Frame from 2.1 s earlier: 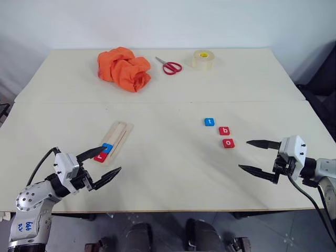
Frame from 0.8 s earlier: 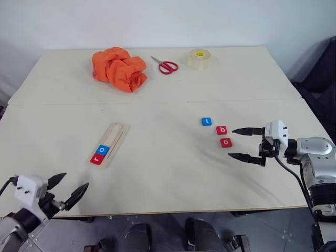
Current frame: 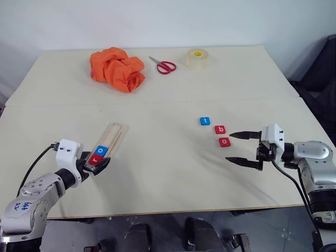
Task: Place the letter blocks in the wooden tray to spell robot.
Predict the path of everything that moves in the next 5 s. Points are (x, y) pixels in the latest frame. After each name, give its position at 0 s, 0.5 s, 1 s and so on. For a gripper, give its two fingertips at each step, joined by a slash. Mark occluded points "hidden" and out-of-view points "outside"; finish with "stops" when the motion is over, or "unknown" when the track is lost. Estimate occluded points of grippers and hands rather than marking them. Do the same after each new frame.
wooden tray: (108, 145) (109, 144) (136, 143) (173, 155) (181, 162) (187, 167) (187, 167) (187, 167) (186, 167) stops
red letter r block: (96, 160) (96, 157) (121, 155) (151, 158) (159, 161) (165, 165) (165, 165) (165, 165) (164, 165) stops
blue letter o block: (101, 151) (102, 149) (129, 148) (162, 156) (170, 161) (176, 165) (176, 165) (176, 165) (175, 165) stops
left gripper: (92, 152)/(111, 157) (93, 151)/(110, 156) (120, 145)/(133, 159) (156, 148)/(160, 168) (164, 153)/(167, 174) (171, 152)/(172, 176) (163, 136)/(166, 162) (139, 135)/(144, 160) (140, 145)/(143, 169) (142, 145)/(145, 170) (143, 147)/(147, 173)
right gripper: (229, 135)/(225, 158) (229, 136)/(225, 158) (230, 137)/(226, 160) (236, 148)/(232, 172) (241, 150)/(235, 174) (242, 147)/(235, 170) (248, 138)/(233, 154) (245, 139)/(224, 147) (244, 148)/(222, 154) (240, 139)/(219, 145) (231, 124)/(213, 131)

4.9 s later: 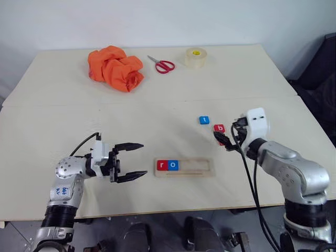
red letter b block: (219, 129) (217, 128) (217, 127) (224, 139) (232, 155) (233, 159) (235, 159) (234, 158) (221, 153) (201, 150) (194, 156)
left gripper: (144, 146)/(148, 172) (141, 150)/(147, 176) (141, 149)/(147, 175) (143, 148)/(148, 174) (146, 148)/(149, 173) (147, 148)/(150, 174) (147, 152)/(151, 178) (145, 155)/(150, 181) (144, 152)/(150, 177) (142, 148)/(147, 174) (138, 153)/(142, 181)
right gripper: (233, 125)/(214, 132) (225, 121)/(212, 128) (223, 123)/(212, 128) (229, 135)/(219, 140) (237, 151)/(225, 156) (246, 146)/(231, 159) (238, 149)/(234, 170) (233, 151)/(234, 168) (221, 147)/(220, 159) (202, 144)/(201, 156) (195, 150)/(194, 162)

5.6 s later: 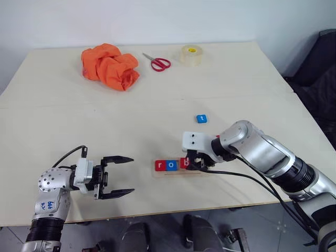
red letter o block: (222, 139) (220, 139) hidden (223, 139) (224, 140) (224, 140) (225, 140) (226, 138) (229, 143) (230, 158) (231, 158)
left gripper: (134, 160)/(135, 190) (133, 159)/(135, 188) (134, 156)/(137, 184) (138, 154)/(140, 182) (140, 151)/(142, 178) (138, 148)/(141, 175) (137, 151)/(140, 178) (138, 152)/(140, 179) (139, 152)/(141, 178) stops
right gripper: (186, 157)/(185, 169) (184, 156)/(183, 170) (186, 147)/(184, 172) (211, 140)/(205, 162) (253, 145)/(238, 161) (252, 143)/(235, 157) (237, 134)/(218, 142) (233, 135)/(218, 139) (235, 141)/(223, 143) (237, 154)/(223, 158) (239, 147)/(226, 164)

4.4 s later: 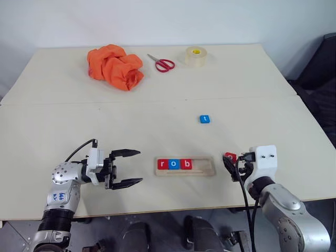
red letter o block: (230, 157) (230, 158) (232, 159) (225, 155) (203, 160) (200, 162) (196, 164) (196, 164) (196, 163) (196, 163) (192, 162)
left gripper: (141, 152)/(143, 178) (141, 152)/(143, 179) (139, 157)/(144, 184) (138, 157)/(143, 183) (140, 155)/(145, 182) (139, 159)/(145, 185) (139, 157)/(145, 184) (140, 154)/(146, 181) (140, 154)/(146, 179) (140, 150)/(146, 176) (140, 149)/(145, 175)
right gripper: (237, 156)/(223, 156) (239, 146)/(225, 164) (236, 150)/(231, 167) (227, 149)/(224, 161) (203, 153)/(203, 166) (200, 156)/(201, 167) (194, 157)/(196, 170) (192, 150)/(194, 173) (215, 120)/(203, 138) (230, 122)/(214, 135) (231, 124)/(214, 135)

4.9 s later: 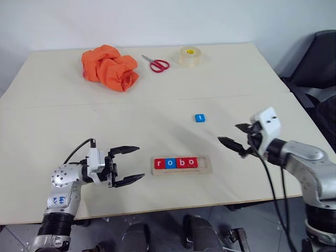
blue letter t block: (200, 118) (201, 118) (203, 120) (213, 133) (223, 146) (228, 154) (227, 154) (225, 154) (209, 160) (205, 160) (204, 161)
left gripper: (140, 148)/(145, 174) (139, 151)/(145, 177) (138, 153)/(144, 179) (139, 152)/(143, 179) (140, 152)/(143, 178) (141, 152)/(144, 179) (142, 155)/(146, 182) (141, 157)/(147, 183) stops
right gripper: (235, 125)/(218, 138) (215, 117)/(200, 126) (205, 114)/(191, 121) (216, 128)/(202, 133) (227, 141)/(212, 144) (234, 145)/(220, 154) (232, 146)/(225, 164) (226, 149)/(223, 159) (209, 154)/(208, 166) (205, 154)/(204, 166) (203, 155)/(203, 167)

